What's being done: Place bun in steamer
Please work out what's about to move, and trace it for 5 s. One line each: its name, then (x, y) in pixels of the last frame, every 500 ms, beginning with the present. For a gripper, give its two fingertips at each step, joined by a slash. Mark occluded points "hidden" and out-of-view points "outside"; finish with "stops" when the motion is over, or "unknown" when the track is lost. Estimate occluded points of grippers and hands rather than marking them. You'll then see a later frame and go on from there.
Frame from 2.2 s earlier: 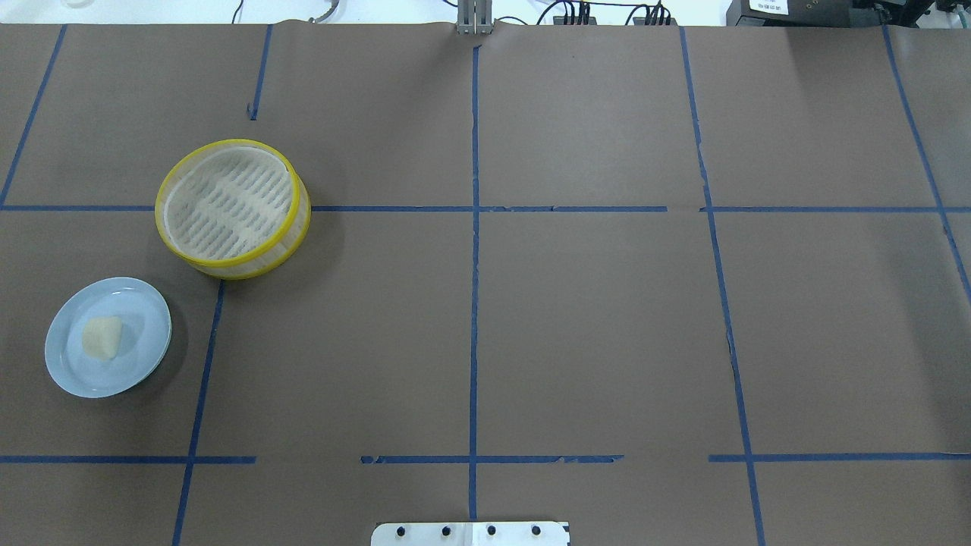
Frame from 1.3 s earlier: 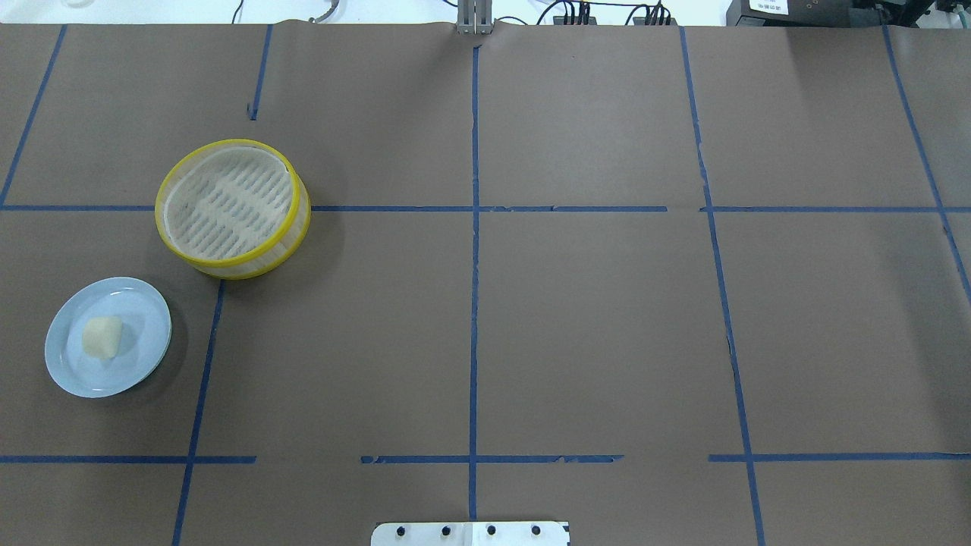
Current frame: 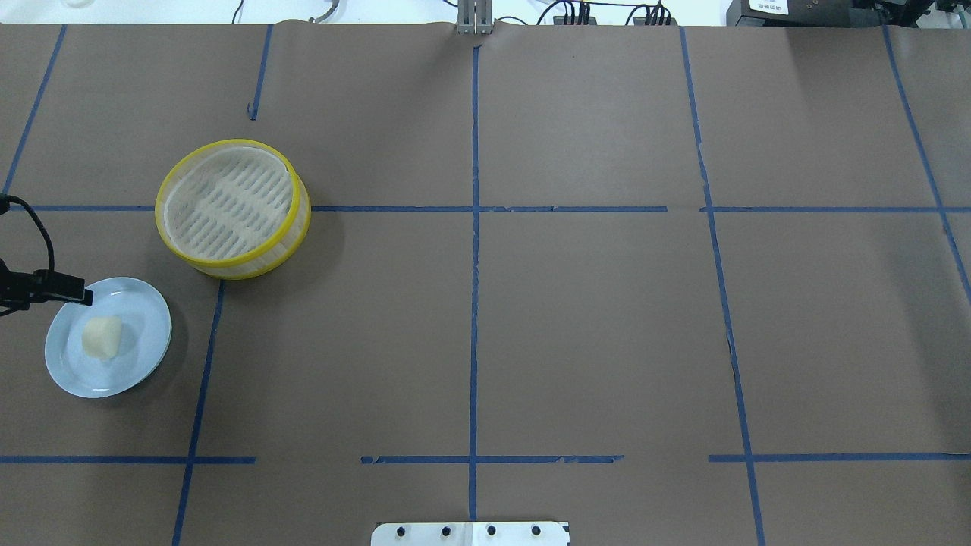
white bun: (102, 337) (102, 337) (102, 337) (102, 336) (104, 330) (109, 280) (155, 249) (201, 218) (229, 205) (234, 210) (235, 211)
robot's left gripper: (24, 300)/(84, 296) (53, 326)/(110, 322) (72, 331)/(125, 329) (83, 332)/(128, 331) (99, 328)/(121, 327) (104, 276)/(124, 274) (169, 199)/(188, 197) (204, 181)/(223, 180) (222, 202)/(242, 201) (223, 206)/(244, 204) (226, 213)/(247, 212)

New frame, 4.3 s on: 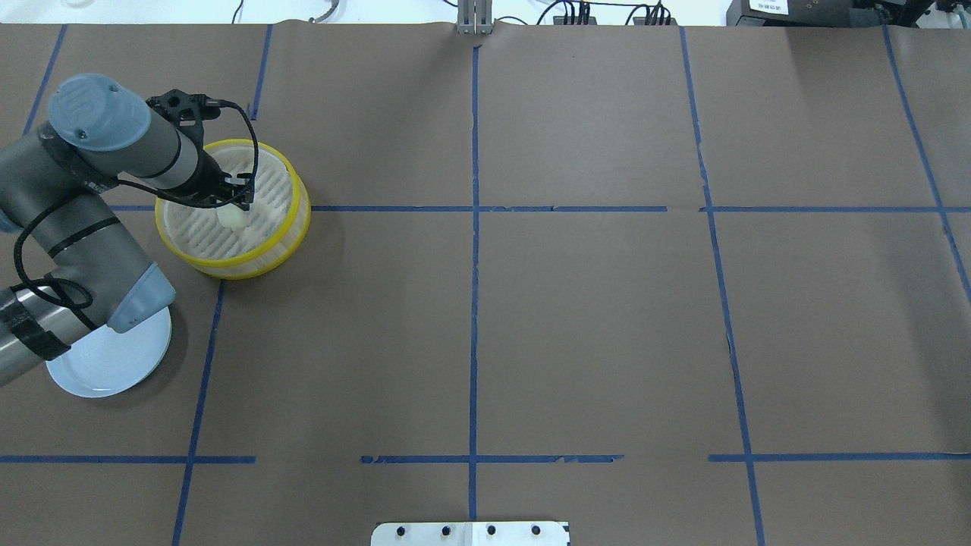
robot's left gripper: (223, 205)/(243, 204) (224, 209)/(245, 207) (229, 219)/(250, 218) (221, 219)/(258, 218) (203, 199)/(258, 196) (123, 174)/(181, 177) outside/(15, 169) outside outside outside outside

